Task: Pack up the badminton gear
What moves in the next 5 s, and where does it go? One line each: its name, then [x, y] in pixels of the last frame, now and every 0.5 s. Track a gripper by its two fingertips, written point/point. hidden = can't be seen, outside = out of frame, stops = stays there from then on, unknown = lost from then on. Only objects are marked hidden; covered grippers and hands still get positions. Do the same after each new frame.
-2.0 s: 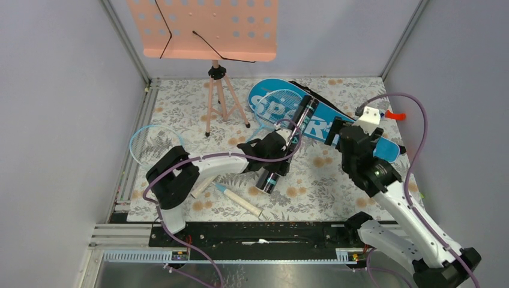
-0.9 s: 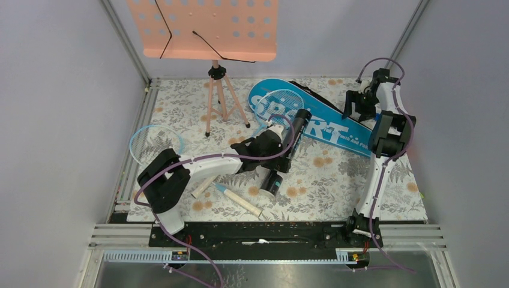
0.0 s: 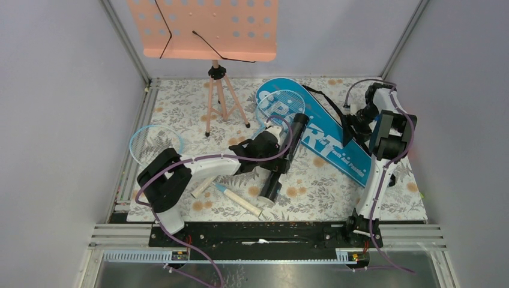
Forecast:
blue racket bag: [317, 128] [316, 131] [334, 120] [349, 121] [310, 131] [290, 139] [290, 142] [287, 146] [283, 151] [277, 155] [274, 155]
black shuttlecock tube: [284, 159] [283, 158] [285, 153] [285, 152] [281, 151] [279, 151] [279, 151] [278, 150] [278, 150] hidden hidden
robot's left gripper: [269, 160]/[289, 166] [264, 160]/[284, 166] [265, 160]/[285, 165] [271, 161]/[290, 167] [267, 156]/[286, 162] [249, 152]/[269, 152] [262, 128]/[284, 126] [269, 136]/[291, 138] [276, 140]/[276, 140] [268, 138]/[268, 138] [267, 139]/[267, 139]
robot's right gripper: [343, 146]/[356, 147] [352, 155]/[352, 155] [370, 121]/[370, 121] [378, 102]/[378, 102] [332, 126]/[332, 126] [311, 148]/[311, 148] [295, 156]/[295, 156] [282, 162]/[282, 162] [280, 166]/[282, 160] [290, 156]/[314, 142] [284, 147]/[305, 140]

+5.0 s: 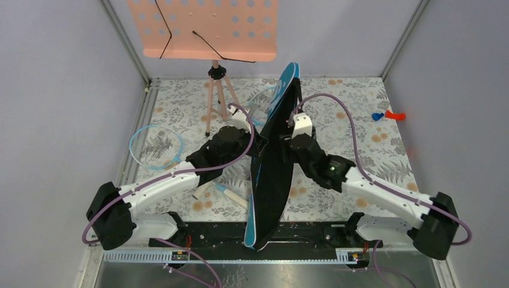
blue racket bag: [274, 155] [281, 157] [305, 157] [296, 148] [295, 153] [294, 156] [298, 155] [299, 154] [296, 151] [293, 149] [284, 153]
light blue badminton racket: [244, 142] [244, 142] [244, 142] [244, 142] [244, 142] [245, 142] [248, 142] [250, 144] [247, 160] [247, 174] [260, 172]
robot's left gripper: [267, 139]/[267, 139] [255, 143]/[256, 143] [278, 144]/[278, 144] [271, 136]/[283, 139] [230, 144]/[252, 148] [223, 151]/[241, 153] [243, 154]/[243, 154] [244, 148]/[245, 148] [234, 158]/[235, 158] [236, 189]/[236, 190] [257, 176]/[258, 176]
robot's right gripper: [285, 145]/[301, 141] [309, 140]/[309, 140] [338, 138]/[338, 138] [314, 122]/[314, 122] [312, 130]/[312, 130] [311, 132]/[311, 132] [315, 133]/[315, 133] [317, 131]/[317, 131] [310, 117]/[310, 117] [305, 120]/[305, 120] [284, 138]/[284, 138]

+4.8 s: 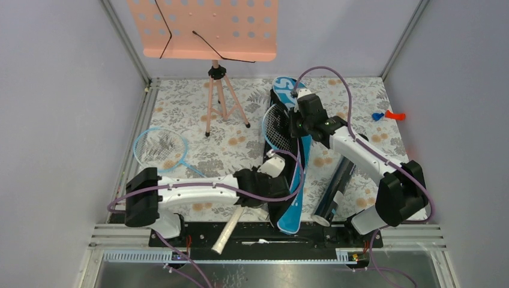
blue racket bag: [287, 154] [278, 151] [272, 147] [272, 143] [274, 143] [275, 146] [274, 148] [272, 149] [272, 151] [274, 156] [274, 156]
light blue badminton racket: [259, 176] [263, 163] [266, 155] [266, 150] [267, 146] [270, 144] [271, 145] [271, 147] [272, 149] [274, 157] [274, 157]
robot's left gripper: [252, 185]/[253, 185] [262, 160]/[263, 160] [269, 158]/[270, 158] [266, 158]/[267, 157] [268, 142]/[269, 142] [271, 141]/[272, 141] [276, 143]/[277, 142] [270, 152]/[270, 152] [267, 154]/[275, 150] [250, 158]/[273, 153] [236, 160]/[257, 158]
robot's right gripper: [290, 130]/[290, 130] [273, 140]/[273, 140] [266, 134]/[266, 134] [265, 136]/[265, 136] [286, 161]/[294, 160] [296, 170]/[296, 170] [293, 169]/[293, 169] [288, 168]/[288, 168] [288, 170]/[288, 170] [287, 172]/[287, 172] [286, 174]/[286, 174]

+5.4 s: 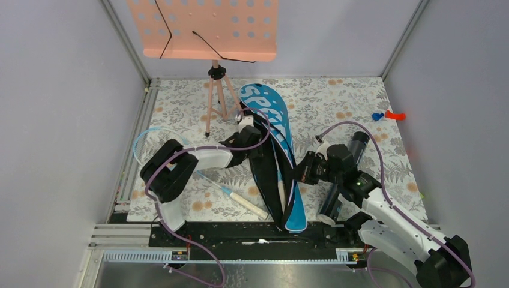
blue racket bag: [274, 156] [280, 158] [286, 157] [288, 155] [286, 155] [282, 156] [282, 158] [282, 157] [285, 153] [285, 145] [285, 140]
light blue badminton racket: [274, 157] [278, 154] [281, 154] [286, 153] [286, 152] [283, 150] [283, 151] [284, 150] [287, 146] [290, 139] [291, 135]
light blue badminton racket: [200, 173] [200, 173] [200, 173] [200, 173] [200, 173] [200, 173] [201, 172] [202, 169] [199, 172] [200, 181] [222, 190]
robot's left gripper: [249, 150]/[260, 149] [260, 145]/[260, 145] [266, 143]/[266, 143] [263, 141]/[263, 141] [238, 142]/[261, 144] [192, 181]/[212, 168] [198, 180]/[207, 172] [205, 171]/[206, 171] [194, 176]/[194, 176] [202, 180]/[202, 180] [220, 189]/[220, 190]
robot's right gripper: [286, 175]/[286, 175] [299, 182]/[306, 183] [295, 152]/[310, 150] [305, 138]/[305, 138] [306, 141]/[306, 141] [298, 142]/[298, 142] [296, 142]/[296, 142] [297, 143]/[297, 143] [299, 142]/[299, 142] [301, 127]/[301, 127] [296, 123]/[296, 123]

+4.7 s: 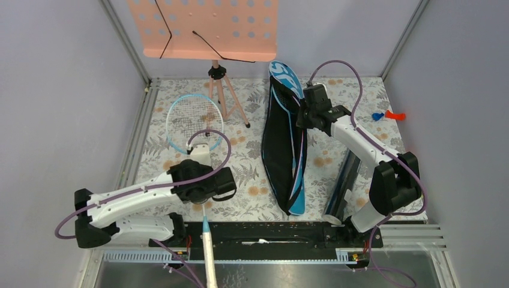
blue racket bag: [285, 138] [285, 141] [283, 146] [277, 150] [269, 151] [269, 150] [270, 162] [287, 161] [307, 181] [306, 174] [303, 171]
light blue badminton racket: [291, 134] [290, 136] [287, 141] [280, 145] [273, 145] [272, 145] [270, 155] [287, 157] [303, 178] [300, 171] [298, 168]
light blue badminton racket: [202, 189] [241, 191] [256, 179] [267, 163] [271, 148] [272, 146] [270, 155] [286, 157] [303, 178] [300, 171] [297, 168]
robot's left gripper: [201, 187]/[202, 187] [238, 191]/[239, 191] [255, 184]/[255, 184] [268, 156]/[268, 156] [271, 138]/[271, 138] [268, 141]/[272, 140] [246, 141]/[270, 140] [216, 110]/[243, 121] [219, 107]/[230, 135] [220, 117]/[223, 143] [231, 103]/[231, 129]
robot's right gripper: [299, 122]/[299, 122] [294, 124]/[294, 124] [291, 128]/[291, 128] [280, 139]/[280, 139] [277, 136]/[277, 136] [279, 136]/[279, 136] [277, 142]/[277, 142] [291, 136]/[291, 136] [308, 153]/[308, 153] [306, 149]/[306, 149] [298, 150]/[298, 150]

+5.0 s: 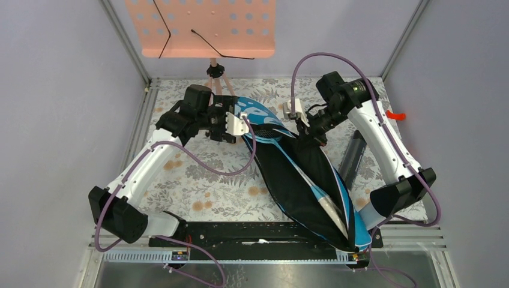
blue racket bag: [303, 171] [301, 171] [283, 191] [258, 174] [242, 155] [225, 136] [216, 122] [255, 134] [293, 140] stops
light blue badminton racket: [297, 168] [296, 169] [280, 187] [253, 171] [237, 151] [222, 134] [214, 121] [253, 132] [290, 138] stops
light blue badminton racket: [297, 168] [295, 169] [279, 187] [252, 172] [236, 151] [222, 134] [214, 121] [253, 133] [290, 138] stops
black shuttlecock tube: [348, 173] [348, 173] [348, 173] [348, 167] [350, 154] [349, 144] [348, 134] [353, 136] [367, 147] [379, 155] [379, 156]
robot's left gripper: [232, 104]/[231, 130] [234, 120]/[234, 124] [214, 139]/[213, 141] [184, 131]/[185, 133] [173, 111]/[175, 113] [156, 104]/[158, 105] [157, 109]/[160, 109] [211, 147]/[213, 147] [240, 166]/[241, 166] [242, 166]/[243, 166] [243, 168]/[244, 168]
robot's right gripper: [297, 150]/[297, 150] [295, 151]/[295, 151] [300, 154]/[302, 134] [293, 139]/[304, 118] [296, 115]/[318, 107] [298, 115]/[321, 110] [289, 125]/[308, 119] [276, 135]/[293, 132] [267, 150]/[281, 144] [261, 157]/[276, 150] [247, 160]/[261, 152]

